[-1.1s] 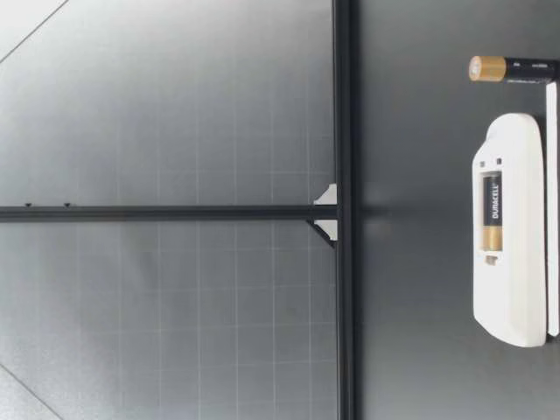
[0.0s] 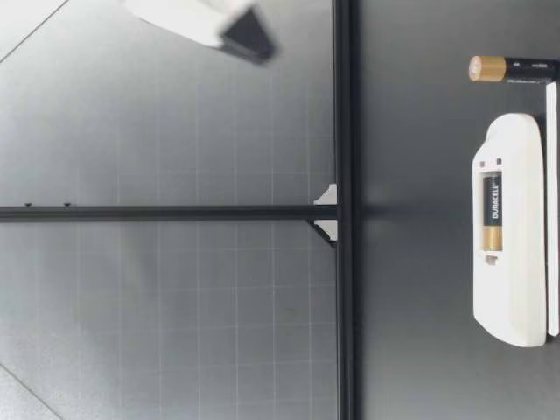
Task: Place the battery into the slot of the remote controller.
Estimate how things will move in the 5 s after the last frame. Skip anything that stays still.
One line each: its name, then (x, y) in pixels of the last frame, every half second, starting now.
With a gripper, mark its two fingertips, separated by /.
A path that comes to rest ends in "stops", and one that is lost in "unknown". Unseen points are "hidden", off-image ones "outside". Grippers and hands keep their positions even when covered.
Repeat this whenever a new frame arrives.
black and copper battery: (514, 70) (514, 70) (514, 70) (514, 70) (512, 71) (468, 113) (423, 178) (461, 190) (479, 198) (485, 199) (489, 199)
robot's left gripper: outside outside outside outside outside outside (406, 336)/(406, 336) (480, 305)/(480, 305) (484, 301)/(484, 301) (485, 304)/(485, 304) (485, 307)/(485, 307)
robot's right gripper: (261, 63)/(261, 63) (378, 72)/(355, 84) (461, 71)/(422, 85) (485, 71)/(448, 84) (479, 80)/(460, 86) (424, 111)/(412, 114) (384, 174)/(376, 173) (435, 182)/(425, 180) (456, 182)/(444, 180) (469, 189)/(456, 187) (478, 192)/(456, 189)

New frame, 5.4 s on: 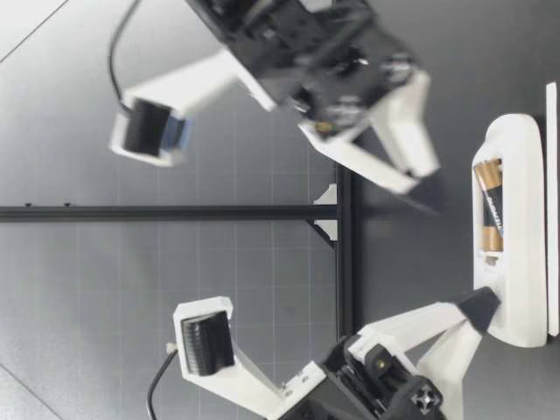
black and copper battery: (493, 199) (493, 199) (493, 199) (495, 203) (498, 209) (500, 211) stops
robot's left gripper: (484, 307)/(484, 307) (484, 308)/(484, 308) (485, 308)/(485, 308) (486, 309)/(486, 309) (486, 310)/(486, 310) (481, 303)/(481, 303) (449, 216)/(449, 216) (485, 205)/(485, 205) (474, 216)/(474, 216) (362, 252)/(362, 252) (350, 270)/(350, 270)
robot's right gripper: (421, 210)/(400, 196) (410, 154)/(421, 142) (415, 145)/(418, 143) (442, 156)/(444, 154) (463, 171)/(464, 169) (468, 165)/(470, 163) (420, 121)/(421, 119) (413, 119)/(415, 117) (402, 125)/(403, 123) (337, 154)/(336, 153) (316, 146)/(315, 146)

